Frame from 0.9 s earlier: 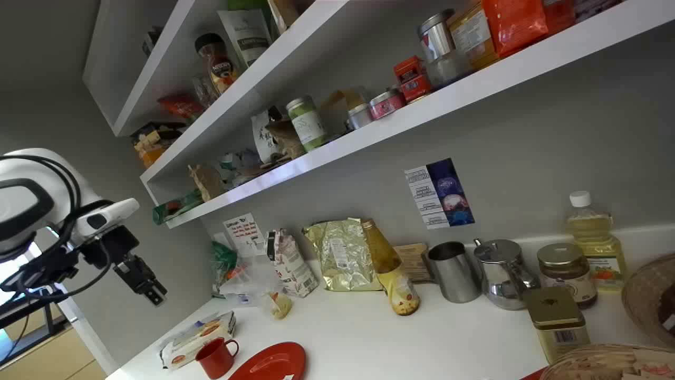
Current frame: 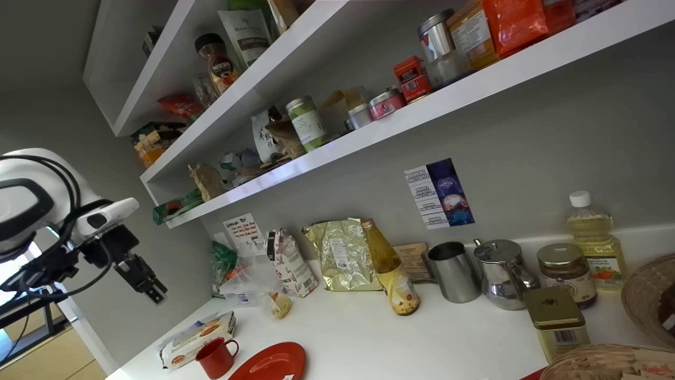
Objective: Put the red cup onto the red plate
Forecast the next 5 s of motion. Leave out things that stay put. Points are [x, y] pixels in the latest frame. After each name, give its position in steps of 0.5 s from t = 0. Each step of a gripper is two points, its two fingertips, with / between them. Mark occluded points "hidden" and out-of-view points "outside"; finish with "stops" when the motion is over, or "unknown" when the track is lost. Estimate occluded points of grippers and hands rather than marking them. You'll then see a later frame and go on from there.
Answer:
red cup: [216, 358] [216, 358] [216, 358] [216, 358] [216, 358] [216, 358] [216, 358] [217, 358] [221, 357] [227, 351] [230, 342]
gripper: [165, 301]/[165, 294] [180, 290]/[174, 284] [193, 295]/[183, 293] [212, 309]/[200, 306] [221, 332]/[209, 330] [225, 333]/[213, 332] [228, 345]/[217, 344] [232, 355]/[222, 355] [233, 359]/[230, 359] [234, 354]/[233, 354] [237, 342]/[236, 342]

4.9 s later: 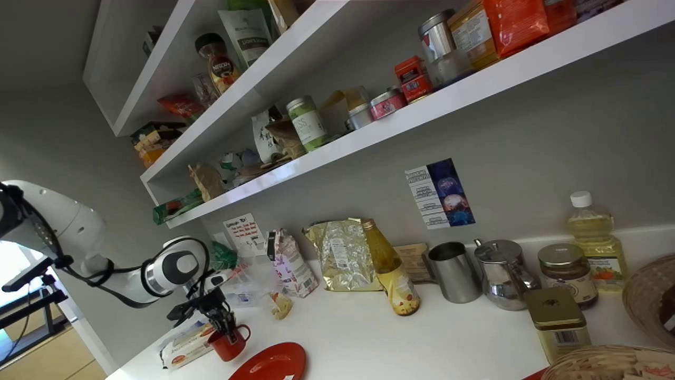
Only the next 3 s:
red cup: [229, 342] [233, 342] [239, 347] [248, 353] [255, 358] [253, 361] [251, 364]
gripper: [236, 344]/[235, 344] [240, 344]/[239, 344] [246, 349]/[245, 349] [254, 352]/[253, 352] [261, 364]/[261, 364] [261, 373]/[260, 372] [260, 374]/[259, 373]

